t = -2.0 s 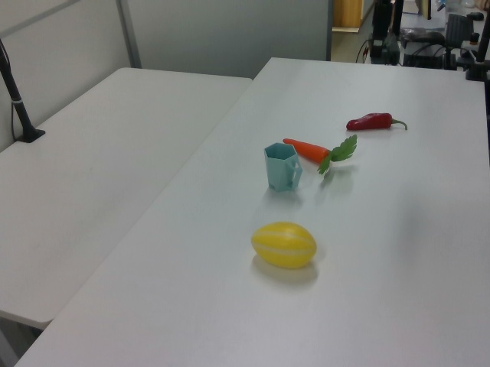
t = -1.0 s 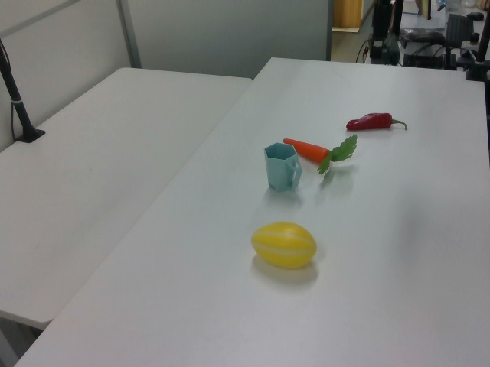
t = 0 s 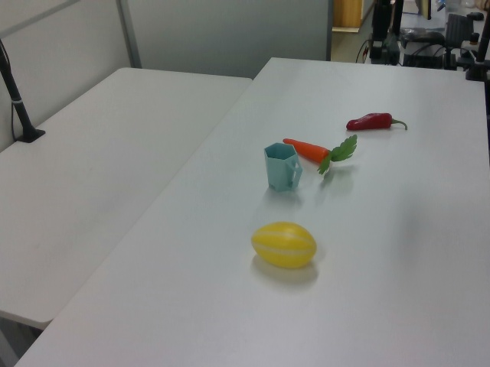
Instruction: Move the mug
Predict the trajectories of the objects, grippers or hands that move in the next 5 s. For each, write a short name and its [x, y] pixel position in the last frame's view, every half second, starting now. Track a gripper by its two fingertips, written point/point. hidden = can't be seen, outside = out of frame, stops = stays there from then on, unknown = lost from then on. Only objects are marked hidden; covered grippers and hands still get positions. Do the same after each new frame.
gripper: [375, 47]/[374, 59] [373, 52]/[362, 62] [358, 82]/[339, 93] [338, 107]/[315, 116] [316, 134]/[291, 143] [310, 150]/[286, 158] [305, 161]/[284, 170] [304, 168]/[285, 178] [299, 173]/[286, 180] [297, 175]/[288, 180] [295, 175]/[289, 179]

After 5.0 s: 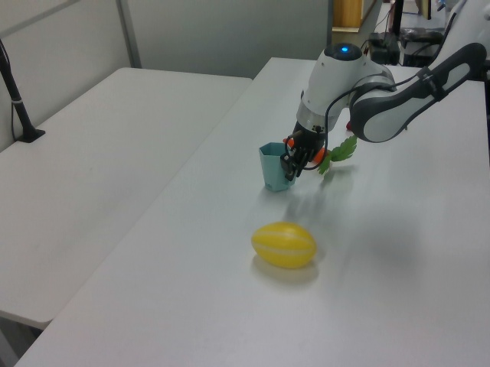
teal hexagonal mug: [278, 166] [276, 159] [275, 136] [289, 111] [323, 105] [358, 124] [377, 153] [372, 162] [377, 163] stops
gripper: [295, 175]/[289, 179] [294, 173]/[288, 177] [289, 144]/[283, 147] [304, 119]/[298, 121] [345, 105]/[342, 109] [388, 109]/[388, 114] [399, 149]/[400, 154] [392, 160]/[392, 165] [394, 158]/[394, 168] [398, 144]/[393, 162] [386, 84]/[377, 99]

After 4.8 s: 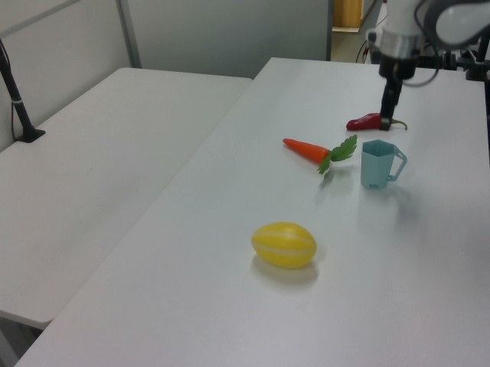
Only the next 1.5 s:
gripper: [389, 112]/[383, 129] [395, 58]/[382, 70] [394, 46]/[385, 58] [380, 40]/[374, 51]

